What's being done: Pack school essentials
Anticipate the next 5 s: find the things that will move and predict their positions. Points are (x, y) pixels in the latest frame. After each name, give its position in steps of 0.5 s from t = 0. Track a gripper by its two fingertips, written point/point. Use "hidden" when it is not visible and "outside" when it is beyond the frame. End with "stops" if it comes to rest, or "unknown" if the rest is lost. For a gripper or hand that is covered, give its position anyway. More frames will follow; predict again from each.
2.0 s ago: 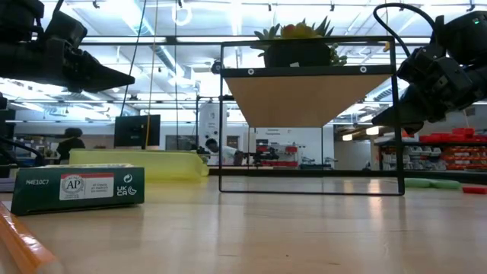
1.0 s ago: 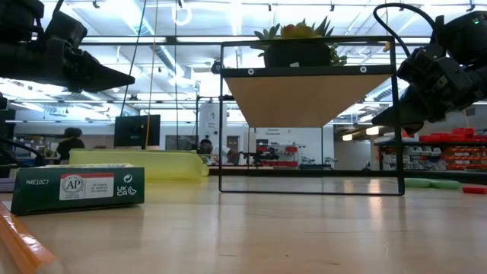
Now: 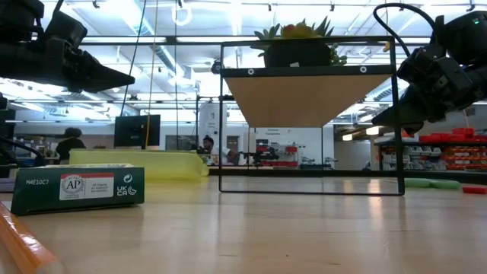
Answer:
robot's right gripper: (374, 125)/(374, 125) (374, 125)/(374, 125) (374, 125)/(374, 125) (374, 125)/(374, 125) (370, 115)/(370, 115) (371, 119)/(371, 119) (418, 144)/(418, 144) (425, 159)/(429, 160) (418, 151)/(436, 157) (411, 150)/(430, 152) (415, 167)/(439, 168)

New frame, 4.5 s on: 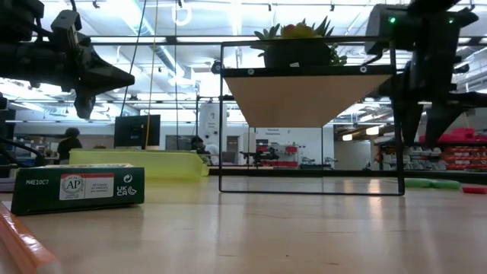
green-handled scissors: (431, 183) (431, 183) (431, 183) (431, 183) (439, 183) (444, 181) (425, 151) (393, 106) (353, 67) (314, 29) (261, 25)
robot's left gripper: (133, 84)/(133, 81) (133, 84)/(133, 81) (133, 84)/(133, 81) (133, 84)/(133, 81) (133, 83)/(133, 81) (133, 75)/(133, 73) (134, 71)/(133, 66) (134, 61)/(134, 55) (135, 58)/(134, 49) (134, 51)/(133, 41) (134, 53)/(134, 42)
robot's right gripper: (411, 150)/(430, 152) (415, 167)/(439, 168) (416, 184)/(440, 185) (433, 192)/(455, 192) (456, 195)/(468, 194) (457, 188)/(469, 187) (434, 165)/(445, 166) (389, 109)/(398, 111) (356, 53)/(363, 58) (314, 33)/(320, 39) (261, 28)/(267, 34)

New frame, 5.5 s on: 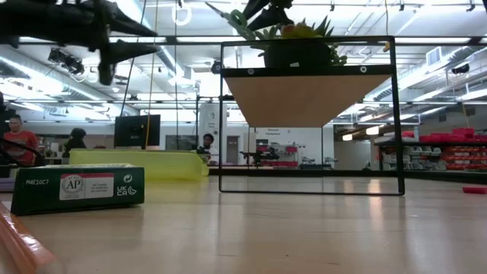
green-handled scissors: (237, 22) (230, 11) (233, 3) (243, 1) hidden hidden hidden hidden hidden hidden hidden
robot's left gripper: (158, 50)/(159, 36) (198, 34)/(199, 18) (227, 15)/outside (230, 9)/outside outside outside outside outside outside stops
robot's right gripper: (239, 25)/(244, 32) (226, 7)/(230, 15) outside/(227, 6) outside outside outside outside outside outside outside outside

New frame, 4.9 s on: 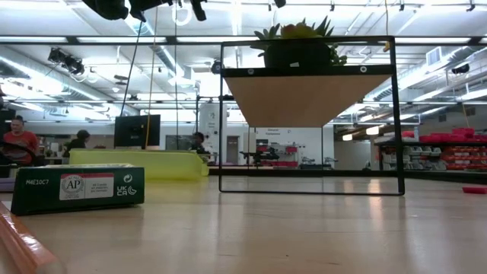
green-handled scissors: hidden hidden (220, 17) (203, 27) (173, 57) (154, 92) (143, 124) (137, 150) (133, 165) stops
robot's left gripper: outside outside (226, 0)/outside (212, 32)/(210, 22) (181, 58)/(179, 48) (156, 108)/(155, 102) (148, 127)/(146, 126) (139, 154)/(134, 156) (139, 162)/(132, 167) (142, 148)/(136, 149) (120, 133)/(107, 122)

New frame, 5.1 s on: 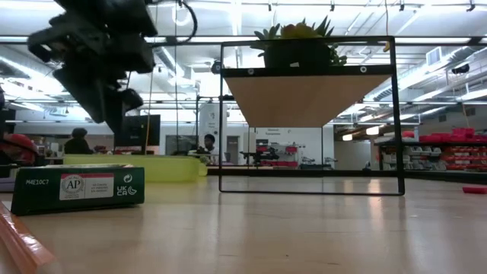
dark green crayon box: (78, 189) (78, 189) (78, 189) (78, 189) (78, 189) (78, 189) (77, 189) (75, 190) (77, 180) (79, 170) (98, 149)
robot's left gripper: (119, 133)/(100, 121) (117, 117)/(67, 101) (134, 100)/(57, 87) (141, 122)/(47, 116) (137, 147)/(23, 150) (153, 130)/(48, 129) (144, 152)/(39, 156) (134, 190)/(21, 206) (122, 194)/(24, 205) (110, 180)/(27, 185) (120, 156)/(57, 152)

